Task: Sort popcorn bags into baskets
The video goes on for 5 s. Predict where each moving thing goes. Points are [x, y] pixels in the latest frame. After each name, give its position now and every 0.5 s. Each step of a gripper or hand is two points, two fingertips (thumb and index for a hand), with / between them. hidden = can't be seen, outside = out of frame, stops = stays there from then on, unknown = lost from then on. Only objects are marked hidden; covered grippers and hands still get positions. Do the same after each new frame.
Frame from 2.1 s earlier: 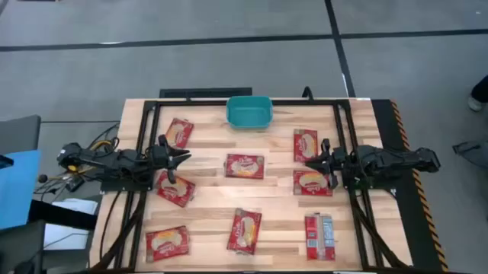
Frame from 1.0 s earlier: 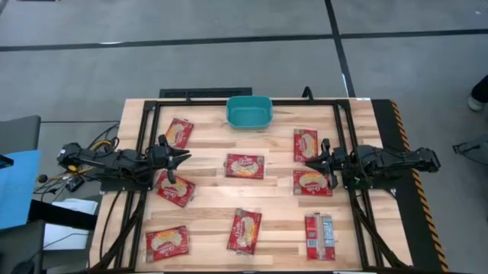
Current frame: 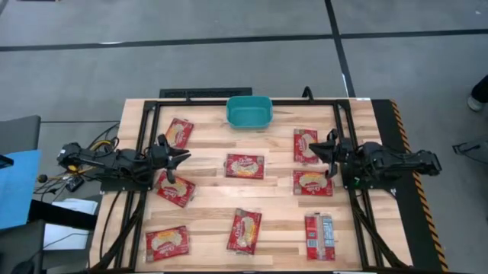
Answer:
robot's left gripper: [190, 151]/[191, 154] [185, 144]/[186, 146] [175, 123]/[182, 129] [174, 115]/[182, 119] [177, 129]/[185, 133] [179, 135]/[185, 139] [183, 138]/[183, 138] [188, 126]/[188, 126] [174, 123]/[184, 127] [177, 128]/[188, 133] [183, 131]/[183, 131]
robot's right gripper: [309, 147]/[310, 144] [308, 143]/[308, 141] [306, 137]/[308, 133] [302, 137]/[305, 133] [298, 143]/[301, 140] [298, 144]/[301, 140] [298, 144]/[300, 141] [295, 146]/[297, 142] [288, 148]/[291, 143] [283, 150]/[287, 144] [282, 150]/[286, 145]

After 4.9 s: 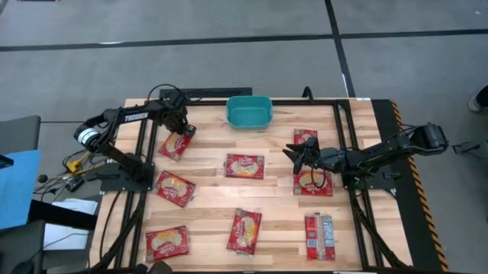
robot's left gripper: [182, 131]/[183, 131] [187, 125]/[187, 125] [177, 119]/[182, 121] [177, 125]/[191, 127] [178, 131]/[184, 133] [179, 130]/[179, 130] [188, 121]/[188, 121] [180, 137]/[184, 139] [175, 146]/[184, 156] [180, 152]/[183, 155] [184, 146]/[185, 146]
robot's right gripper: [282, 150]/[286, 145] [282, 150]/[285, 146] [282, 149]/[285, 145] [281, 155]/[285, 149] [282, 157]/[285, 151] [282, 154]/[285, 150] [266, 154]/[269, 147] [250, 162]/[254, 153] [255, 163]/[259, 154] stops

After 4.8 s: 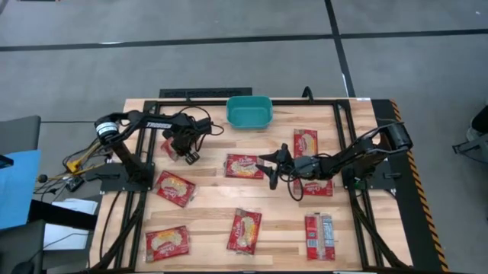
red popcorn bag: [178, 143] [185, 134] [204, 126] [223, 118] [234, 114] [235, 115] [235, 111] [230, 117] [237, 128] [243, 137] [246, 140]
robot's left gripper: [180, 153]/[180, 153] [197, 140]/[197, 140] [223, 129]/[223, 129] [239, 128]/[239, 128] [239, 127]/[239, 127] [241, 127]/[241, 127] [241, 124]/[242, 124] [240, 126]/[241, 127] [225, 121]/[230, 130] [224, 129]/[226, 143] [228, 133]/[228, 140]
robot's right gripper: [255, 166]/[259, 157] [255, 161]/[259, 152] [242, 162]/[246, 151] [236, 144]/[243, 134] [242, 135]/[249, 128] [240, 137]/[248, 128] [239, 134]/[245, 127] [244, 130]/[244, 130] [253, 132]/[253, 132] [260, 132]/[260, 132] [259, 134]/[259, 134]

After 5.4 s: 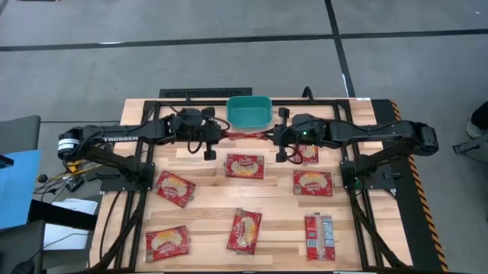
red popcorn bag: [246, 136] [246, 127] [247, 106] stops
robot's left gripper: [229, 132]/[229, 132] [228, 124]/[228, 124] [235, 103]/[235, 103] [236, 101]/[236, 101] [237, 100]/[237, 100] [238, 101]/[238, 101] [238, 101]/[238, 101] [237, 102]/[237, 103] [236, 104]/[236, 104] [236, 102]/[237, 103] [235, 93]/[237, 99]
robot's right gripper: [262, 133]/[262, 132] [270, 130]/[273, 118] [278, 123]/[282, 111] [279, 121]/[284, 111] stops

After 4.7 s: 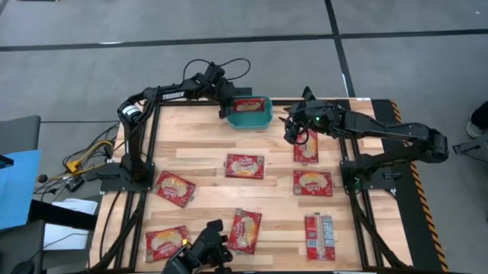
red popcorn bag: [247, 105] [249, 105] [250, 117] stops
robot's left gripper: [236, 100]/[236, 104] [236, 90]/[237, 97] [236, 94]/[237, 100] [242, 105]/[242, 112] [237, 113]/[237, 119] [224, 124]/[225, 129] [215, 143]/[216, 148] [208, 148]/[210, 152] [207, 150]/[209, 155] [209, 148]/[211, 153] [208, 145]/[211, 149]
robot's right gripper: [279, 118]/[284, 109] [279, 118]/[284, 109] [279, 118]/[284, 109] [279, 120]/[284, 112] [282, 130]/[286, 123] [273, 139]/[277, 133] [260, 161]/[263, 154] [254, 155]/[257, 149] [254, 130]/[259, 123] [253, 113]/[256, 107] [258, 116]/[260, 110]

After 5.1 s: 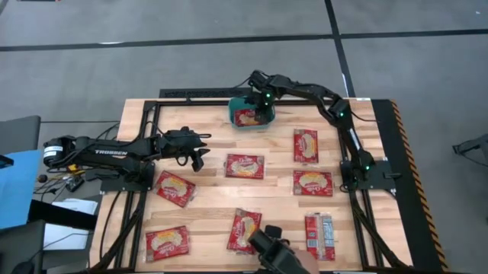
hand on the right: [285, 257]/[289, 246] [284, 261]/[286, 252] [274, 269]/[278, 258] [279, 265]/[282, 254] [282, 262]/[286, 249] [279, 268]/[283, 257] [274, 269]/[278, 258] outside outside outside outside
robot's left gripper: [208, 145]/[211, 149] [208, 143]/[210, 148] [206, 138]/[209, 142] [207, 138]/[209, 142] [207, 138]/[210, 143] [207, 138]/[209, 143] [207, 138]/[209, 143] [194, 161]/[196, 165] [206, 166]/[207, 171] [219, 152]/[223, 159] [229, 154]/[234, 163]
robot's right gripper: [258, 117]/[259, 111] [258, 117]/[258, 116] [253, 104]/[253, 104] [256, 120]/[257, 114] [259, 129]/[261, 119] [260, 125]/[261, 124] [254, 102]/[254, 102] [252, 105]/[253, 103] [259, 131]/[260, 130] [258, 158]/[258, 156] [264, 160]/[265, 158]

